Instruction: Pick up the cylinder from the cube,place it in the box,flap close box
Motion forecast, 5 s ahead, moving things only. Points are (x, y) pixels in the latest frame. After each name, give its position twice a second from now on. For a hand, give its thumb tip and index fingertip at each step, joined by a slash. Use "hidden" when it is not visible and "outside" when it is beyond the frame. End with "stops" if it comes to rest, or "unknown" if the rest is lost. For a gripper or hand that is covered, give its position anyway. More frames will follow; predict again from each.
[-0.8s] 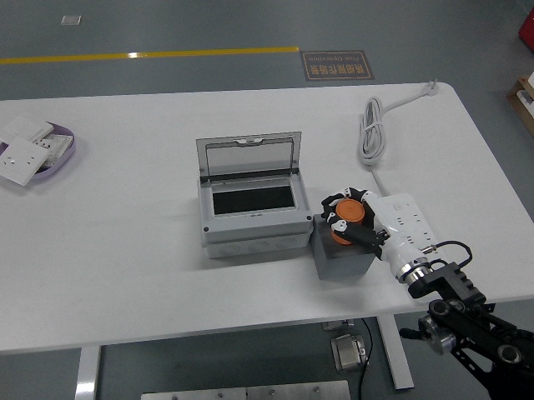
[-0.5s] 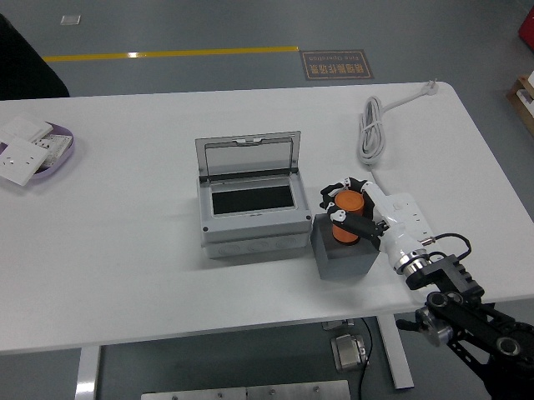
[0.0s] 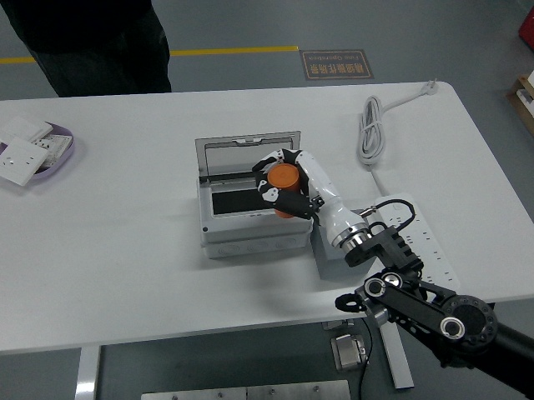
orange cylinder: (285, 190) (198, 200) (197, 201) (217, 198) (232, 190) (249, 196) hidden hidden hidden hidden hidden
transparent hinged box lid: (249, 156) (249, 156) (249, 156) (249, 156) (249, 156) (249, 156) (248, 156) (248, 157) (248, 158) (250, 180) (252, 195)
white and black robot hand: (260, 184)/(255, 170) (166, 206)/(161, 198) (171, 209)/(166, 204) (194, 206)/(189, 201) (208, 198)/(203, 189) (207, 203)/(209, 180) (199, 185)/(207, 154) (202, 152)/(214, 124) (229, 163)/(240, 133) (236, 199)/(242, 165) (243, 210)/(248, 175)
human hand on the left: outside (167, 57)/(179, 72) (196, 134)/(195, 143) (203, 159)/(198, 166) (203, 163)/(198, 169) (204, 163)/(199, 168) (206, 162)/(199, 169) (208, 164)/(199, 170) (210, 167)/(199, 171) (210, 169)/(198, 180) (188, 132)/(179, 157)
human hand on the right: outside (275, 118)/(293, 132) (279, 146)/(300, 160) (280, 159)/(302, 169) (280, 162)/(302, 172) (281, 161)/(302, 172) (281, 161)/(302, 171) (280, 162)/(302, 171) (279, 162)/(302, 173) (281, 162)/(302, 173) (274, 144)/(293, 154)

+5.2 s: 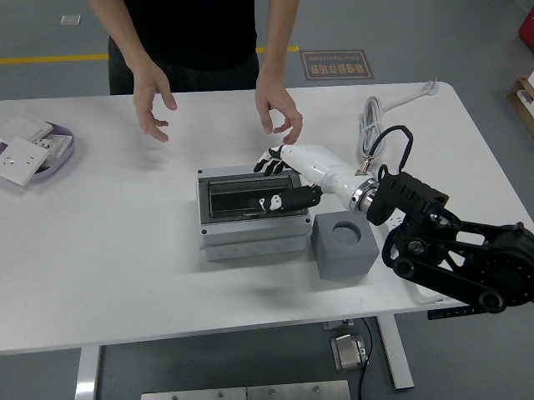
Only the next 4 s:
white and black robot hand: (249, 203)/(255, 170) (312, 135)/(320, 116) (362, 130)/(363, 100) (341, 106)/(346, 89) (326, 88)/(334, 79) (322, 75)/(331, 68) (325, 80)/(332, 74) (323, 120)/(329, 115) (322, 134)/(327, 130)

